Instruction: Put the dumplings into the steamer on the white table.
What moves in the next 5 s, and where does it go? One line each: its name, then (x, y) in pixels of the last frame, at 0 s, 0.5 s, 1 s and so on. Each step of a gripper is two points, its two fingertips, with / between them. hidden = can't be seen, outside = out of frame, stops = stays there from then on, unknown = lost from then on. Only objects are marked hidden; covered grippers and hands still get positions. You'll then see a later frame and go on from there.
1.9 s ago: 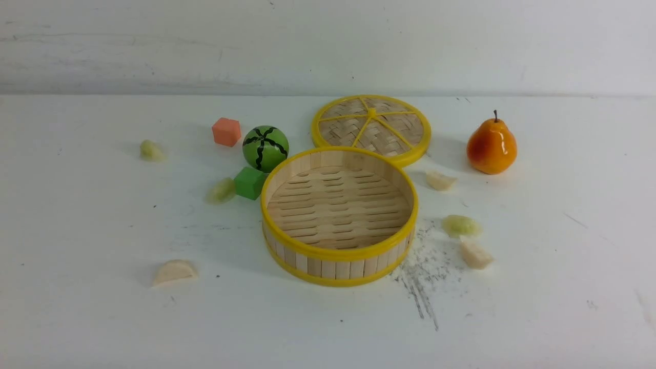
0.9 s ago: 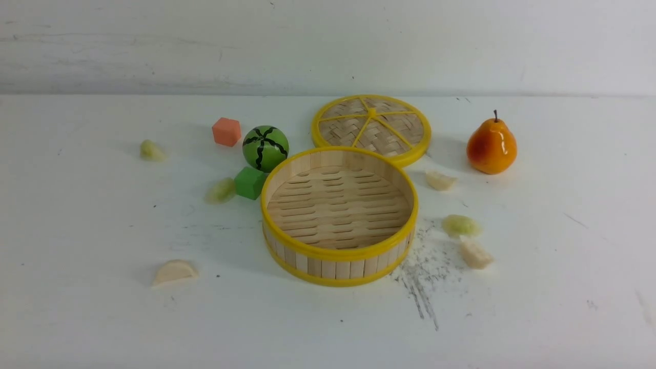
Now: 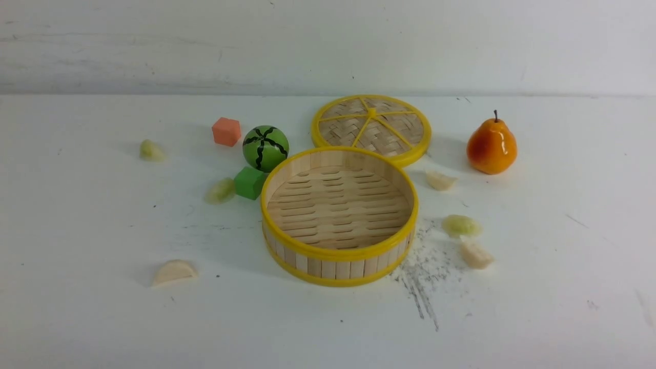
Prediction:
white dumpling: (174, 273) (174, 273) (174, 273) (174, 273) (184, 259) (196, 242) (208, 225) (259, 186) (292, 187) (306, 186) (306, 186)
robot's left gripper: outside outside outside (127, 234)/(127, 234) (158, 235)/(179, 247) (176, 272)/(187, 285) (202, 232)/(220, 231) (305, 160)/(323, 160) (300, 181)/(316, 181) (290, 150)/(318, 148) (134, 108)/(162, 99)
robot's right gripper: outside outside outside (620, 290)/(622, 289) (560, 304)/(561, 303) (558, 300)/(561, 298) (556, 290)/(560, 287) (549, 288)/(554, 285) (543, 289)/(549, 285) (542, 289)/(550, 284) (542, 284)/(551, 278)

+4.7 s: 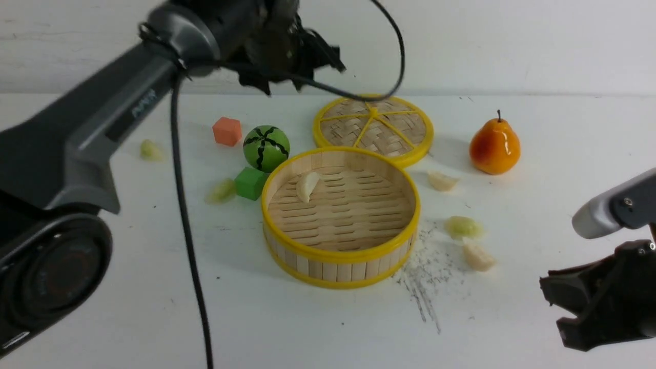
green dumpling: (152, 151) (152, 151) (147, 154) (182, 145) (311, 127) (332, 184) (335, 192) stops
green dumpling: (219, 191) (219, 191) (219, 191) (219, 191) (219, 191) (219, 191) (219, 191) (219, 191) (218, 191) (218, 172) (247, 153)
robot's left gripper: (220, 38)/(250, 36) (110, 131)/(141, 117) (126, 157)/(153, 145) (151, 145)/(164, 140) (336, 140)/(351, 141) (328, 185)/(343, 187) (319, 166)/(349, 170) (209, 119)/(240, 125) (211, 185)/(236, 191) (207, 191)/(229, 197) (261, 115)/(276, 114)
robot's right gripper: (542, 288)/(550, 284) (541, 280)/(551, 274) (528, 296)/(537, 291) (527, 296)/(537, 290) (527, 296)/(538, 289) (525, 297)/(537, 291) (524, 297)/(536, 291) (520, 298)/(534, 292) stops

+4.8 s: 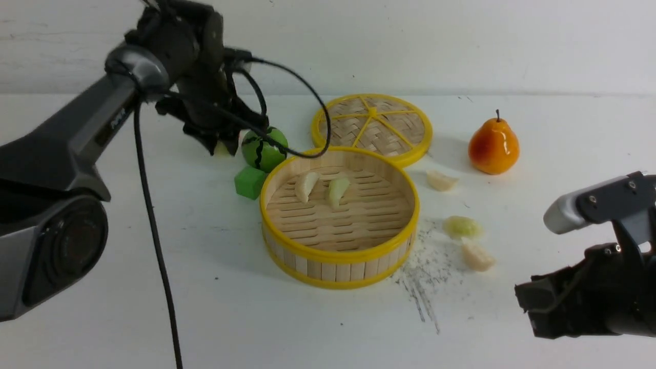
green dumpling: (221, 145) (285, 166) (349, 188) (364, 192) (367, 192) (367, 192) (367, 192) (367, 192) hidden hidden hidden
white dumpling: (476, 254) (476, 254) (476, 254) (476, 254) (476, 254) (465, 237) (455, 219) (408, 203) (318, 204) (310, 209) (313, 211)
robot's left gripper: (216, 148)/(232, 151) (362, 156)/(377, 155) (358, 190)/(373, 191) (353, 175)/(381, 177) outside outside outside outside stops
robot's right gripper: (516, 297)/(532, 290) (516, 297)/(533, 289) (512, 296)/(529, 289) (509, 294)/(528, 287) (501, 212)/(525, 211) (468, 248)/(491, 242) (450, 254)/(461, 249) (359, 167)/(370, 169) (294, 196)/(304, 200) (285, 191)/(310, 198) (305, 200)/(311, 197)

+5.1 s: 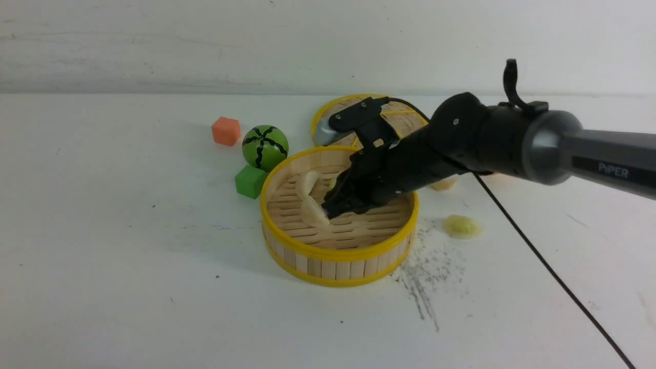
white dumpling: (314, 211) (312, 211) (297, 216) stops
green dumpling: (460, 225) (460, 225) (460, 225) (461, 226) (453, 226) (409, 221) (365, 216) (330, 215) (330, 223) stops
white dumpling: (441, 181) hidden hidden hidden (441, 181) hidden hidden hidden hidden (441, 182) (446, 167)
robot's right gripper: (328, 204)/(328, 204) (330, 216)/(330, 216) (321, 215)/(321, 215) (475, 195)/(494, 180) (450, 220)/(470, 203) (453, 220)/(466, 213) (338, 179)/(353, 181) (317, 205)/(333, 206) (340, 171)/(365, 172) (434, 153)/(455, 144) (430, 183)/(442, 178)

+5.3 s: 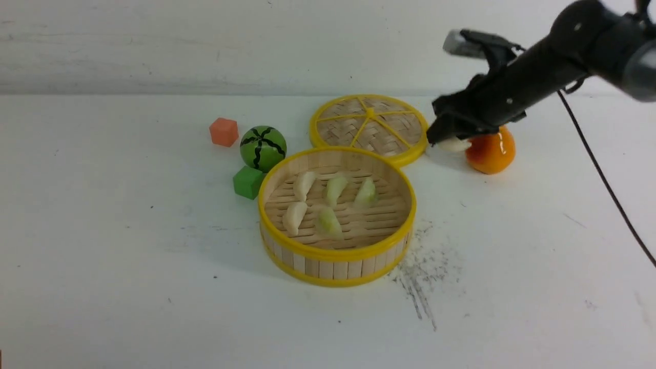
white dumpling: (454, 144) (360, 211) (362, 223) (364, 224) (363, 224) (365, 218) stops
robot's right gripper: (430, 141)/(444, 141) (340, 204)/(354, 206) (344, 212)/(371, 214) (366, 155)/(391, 151) (379, 220)/(379, 220) (382, 203)/(383, 202) (540, 40)/(542, 39) (628, 297)/(630, 296) outside outside outside

